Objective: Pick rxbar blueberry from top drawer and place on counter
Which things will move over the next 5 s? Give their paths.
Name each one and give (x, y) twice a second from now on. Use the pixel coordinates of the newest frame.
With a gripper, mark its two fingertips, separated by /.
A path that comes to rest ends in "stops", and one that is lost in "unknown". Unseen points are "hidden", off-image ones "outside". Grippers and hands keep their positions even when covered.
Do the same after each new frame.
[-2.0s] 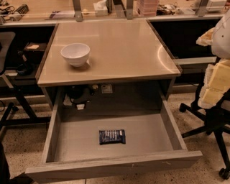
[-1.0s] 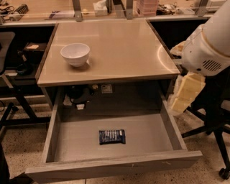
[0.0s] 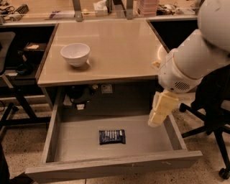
robot gripper with yellow fingers: (152, 124)/(152, 65) (146, 129)/(145, 74) (142, 131)/(141, 79) (132, 139)/(130, 91) (127, 142)/(126, 95) (124, 144)/(123, 98) (118, 144)/(119, 100) (118, 146)/(119, 102) (116, 149)/(116, 105) (112, 152)/(112, 108) (111, 154)/(111, 111)

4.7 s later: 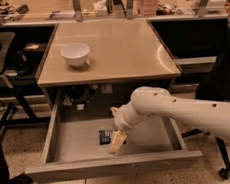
dark blue rxbar: (112, 137) (112, 137) (112, 137) (112, 137) (112, 137) (112, 139) (113, 141) (114, 141) (116, 135) (120, 127) (123, 115)
robot gripper with yellow fingers: (112, 152)/(111, 109) (110, 154)/(110, 112) (109, 154)/(110, 116) (109, 153)/(110, 121) (109, 152)/(110, 125) (107, 147)/(108, 129) (107, 147)/(108, 132) (108, 147)/(109, 132) (110, 141)/(111, 127) (113, 132)/(113, 118) (116, 121)/(117, 107)

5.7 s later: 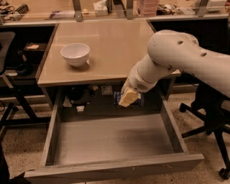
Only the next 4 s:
dark blue rxbar: (129, 99) (131, 86) (132, 72) (130, 65) (125, 60) (120, 62) (118, 63) (117, 63) (117, 64)
robot gripper with yellow fingers: (121, 105)/(122, 91) (124, 91)/(124, 78) (125, 78)/(126, 65) (123, 70)/(124, 58) (119, 65)/(120, 54) (115, 66)/(115, 56) (113, 67)/(113, 57) stops

